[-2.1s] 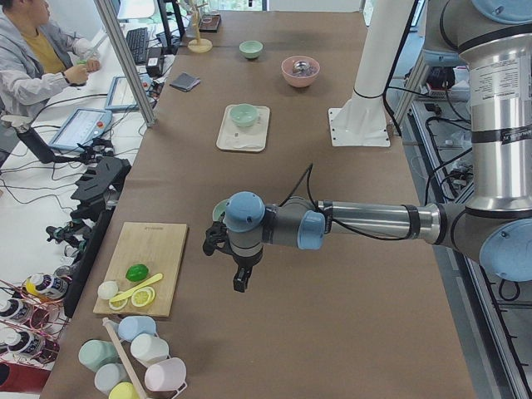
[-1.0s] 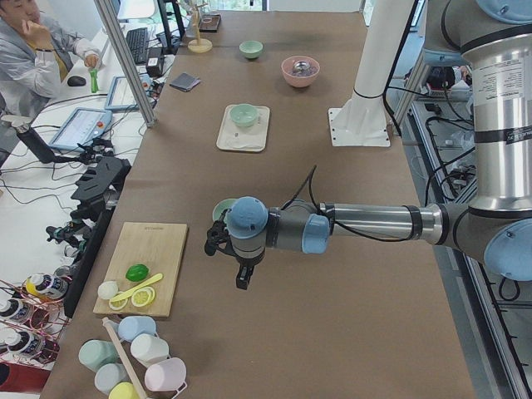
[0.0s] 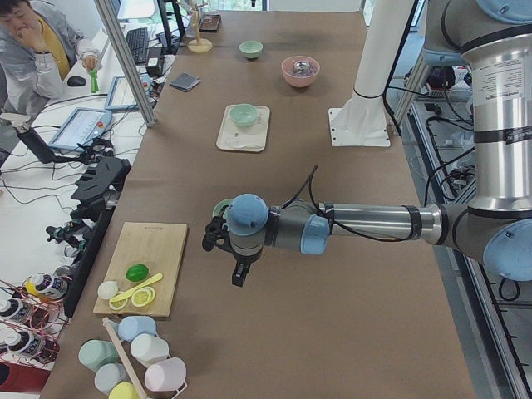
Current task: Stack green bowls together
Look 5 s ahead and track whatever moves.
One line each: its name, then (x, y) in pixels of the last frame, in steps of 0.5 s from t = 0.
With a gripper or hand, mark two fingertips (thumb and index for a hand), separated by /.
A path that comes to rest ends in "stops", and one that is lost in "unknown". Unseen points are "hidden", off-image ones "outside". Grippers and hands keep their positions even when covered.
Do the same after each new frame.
green bowl: (251, 50) (251, 50) (251, 50) (251, 50) (251, 50) (247, 51) (240, 52) (233, 53) (236, 80) (240, 97) (242, 107)
robot's left gripper: (241, 279)/(252, 250) (239, 276)/(251, 248) (239, 275)/(250, 247) (239, 276)/(251, 248) (238, 276)/(250, 248) (238, 276)/(249, 248) (238, 277)/(249, 249) (239, 267)/(247, 239) (237, 247)/(243, 222) (232, 248)/(237, 223) (230, 245)/(235, 221)
robot's right gripper: (252, 7)/(251, 0) (255, 10)/(253, 4) (257, 24)/(254, 18) (252, 38)/(251, 32) (249, 45)/(248, 39) (249, 49)/(249, 45) (247, 45)/(247, 44) (235, 48)/(236, 47) (240, 79)/(241, 79) (244, 97)/(245, 97) (243, 102)/(245, 100)

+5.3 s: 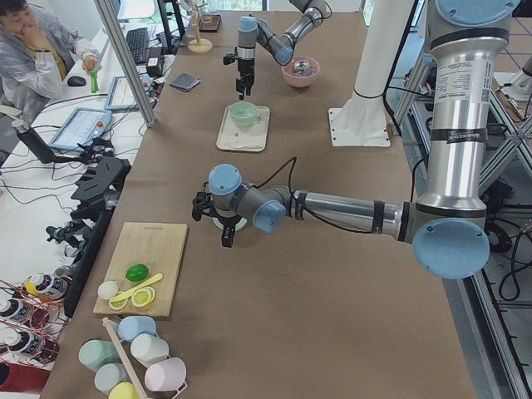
green bowl: (230, 214) (230, 214) (230, 212) (227, 189) (238, 142) (245, 115) (245, 111) stops
robot's left gripper: (229, 243)/(234, 219) (230, 234)/(234, 214) (229, 230)/(231, 219) (229, 215)/(229, 214) (236, 152)/(236, 152) (252, 116)/(252, 116) (252, 110)/(252, 110) (247, 111)/(247, 111) (244, 115)/(245, 106) (234, 132)/(235, 113) (219, 194)/(229, 175)
robot's right gripper: (240, 100)/(246, 96) (235, 79)/(243, 74) (235, 73)/(242, 68) (233, 69)/(240, 64) (234, 49)/(239, 45) (240, 36)/(242, 31) (242, 35)/(243, 30) (242, 35)/(244, 30) (242, 35)/(243, 30) (242, 34)/(243, 28) (242, 28)/(242, 22)

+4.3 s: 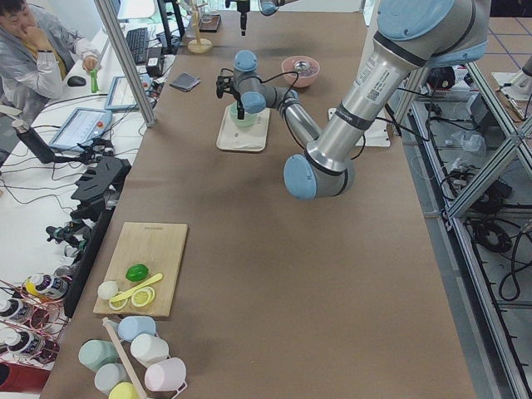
human hand on the left: (34, 27)/(25, 29) (33, 27)/(23, 28) (32, 26)/(21, 26) (32, 25)/(20, 25) (32, 25)/(20, 24) (32, 25)/(21, 24) (33, 22)/(22, 18) (35, 17)/(24, 8) stops
robot's left gripper: (240, 120)/(241, 103) (225, 165)/(231, 146) (213, 235)/(227, 214) (226, 294)/(238, 266) (231, 310)/(242, 280) (229, 312)/(241, 282) (226, 311)/(238, 281) (224, 308)/(237, 279) (224, 304)/(236, 275) stops
robot's right gripper: (242, 35)/(243, 30) (242, 30)/(242, 25) (242, 25)/(242, 19) (244, 16)/(243, 10) (247, 14)/(246, 8) (243, 14)/(243, 7) (243, 14)/(243, 7) (246, 14)/(245, 8) (244, 5)/outside (247, 5)/outside (253, 6)/outside

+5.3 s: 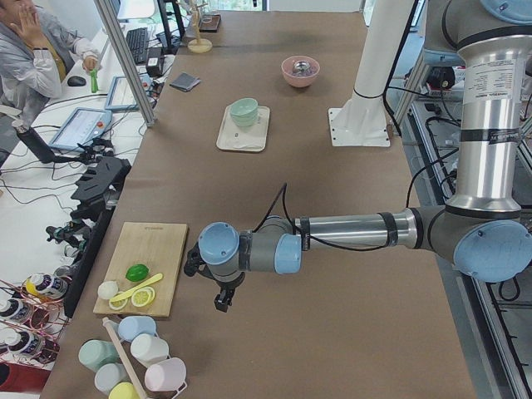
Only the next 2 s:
human hand on the left: (36, 17)/(23, 11) (38, 19)/(28, 15) (39, 21)/(32, 20) (35, 18)/(26, 18) (29, 15)/(17, 15)

